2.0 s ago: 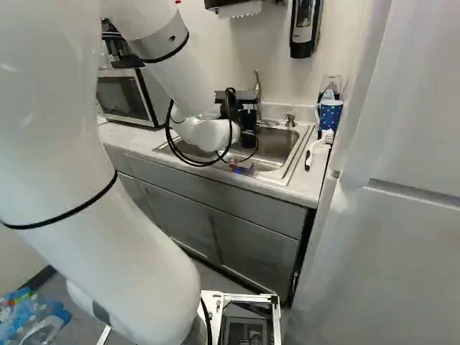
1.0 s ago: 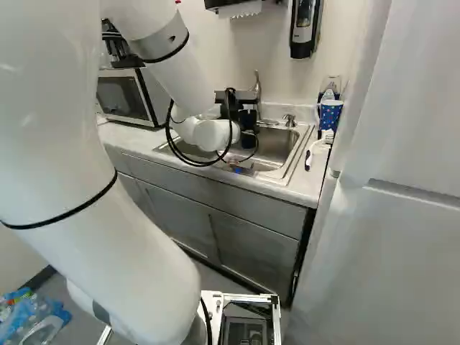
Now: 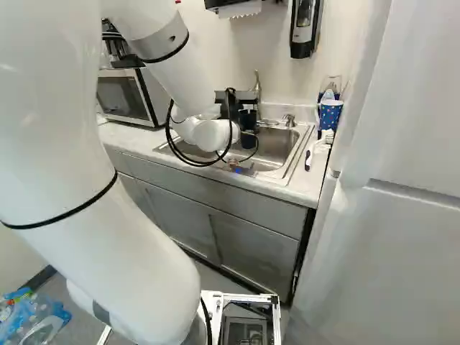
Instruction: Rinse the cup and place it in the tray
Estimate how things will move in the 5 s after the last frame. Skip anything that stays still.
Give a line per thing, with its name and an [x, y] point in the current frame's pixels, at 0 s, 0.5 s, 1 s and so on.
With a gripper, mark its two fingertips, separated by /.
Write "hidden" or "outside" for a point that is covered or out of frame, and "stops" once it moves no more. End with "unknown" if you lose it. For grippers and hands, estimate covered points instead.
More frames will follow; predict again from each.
dark blue cup: [248, 129] [248, 129] [248, 129] [248, 129] [248, 129] [248, 129] [247, 129] [239, 129] [226, 126] [217, 119] [208, 113]
black robot gripper: [239, 128]/[257, 129] [239, 128]/[257, 129] [239, 128]/[257, 129] [239, 128]/[257, 129] [239, 128]/[257, 129] [239, 128]/[257, 129] [239, 128]/[256, 129] [230, 128]/[248, 129] [218, 126]/[236, 126] [208, 119]/[226, 118] [199, 113]/[217, 112]

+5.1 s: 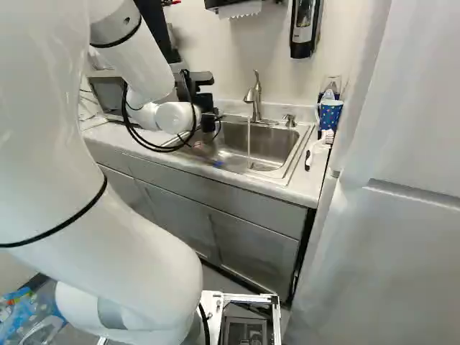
black robot gripper: [198, 112]/[216, 111] [192, 110]/[210, 110] [190, 109]/[208, 111] [191, 107]/[207, 114] [193, 105]/[205, 116] [194, 103]/[204, 117] [196, 102]/[202, 119] [198, 103]/[200, 120] [199, 104]/[198, 121] [201, 105]/[196, 121] [202, 107]/[194, 121]

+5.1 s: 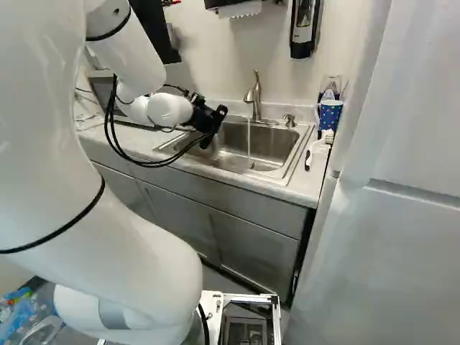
black robot gripper: [203, 107]/[193, 121] [202, 107]/[194, 121] [201, 106]/[196, 121] [199, 104]/[198, 120] [197, 102]/[201, 119] [195, 102]/[203, 118] [193, 103]/[205, 116] [192, 105]/[206, 115] [191, 107]/[208, 113] [190, 109]/[208, 111] [190, 110]/[208, 107]

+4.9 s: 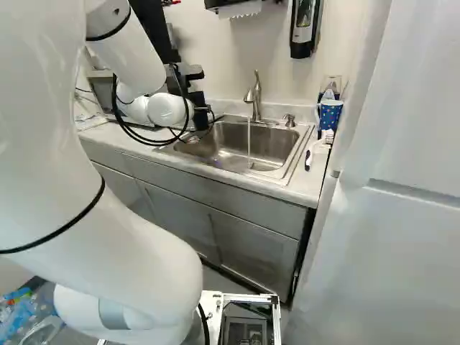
dark blue cup: [198, 111] [198, 105] [194, 98] [191, 98] [190, 101] [191, 106] [192, 109] stops
black robot gripper: [190, 111]/[208, 109] [189, 105]/[207, 102] [186, 98]/[204, 96] [183, 98]/[201, 95] [183, 101]/[201, 99] [183, 106]/[201, 104] [184, 109]/[202, 107] [183, 110]/[203, 108] [178, 110]/[208, 106] [175, 104]/[208, 100] [175, 98]/[208, 94]

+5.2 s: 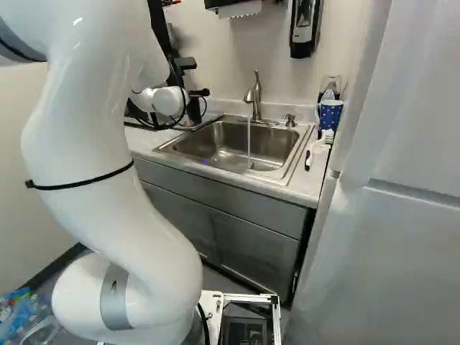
black robot gripper: [175, 96]/[208, 92] [184, 86]/[218, 83] [194, 77]/[228, 75] [205, 70]/[238, 68] [215, 63]/[249, 61] [219, 58]/[253, 56] [223, 58]/[256, 57] [226, 62]/[259, 62] [226, 64]/[258, 65] [224, 68]/[257, 70] [224, 72]/[258, 73]

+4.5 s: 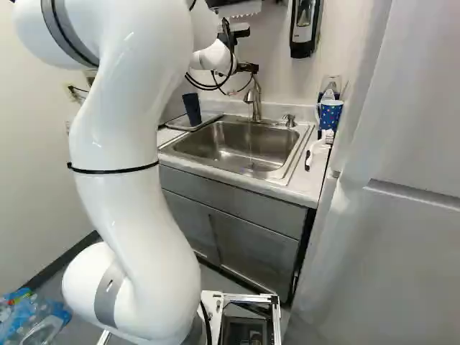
black robot gripper: [224, 68]/[257, 70] [224, 72]/[258, 73] [223, 77]/[258, 77] [223, 81]/[258, 80] [225, 92]/[263, 92] [227, 103]/[267, 104] [225, 108]/[267, 110] [223, 111]/[266, 114] [224, 101]/[267, 103] [227, 81]/[268, 81] [231, 62]/[269, 59]

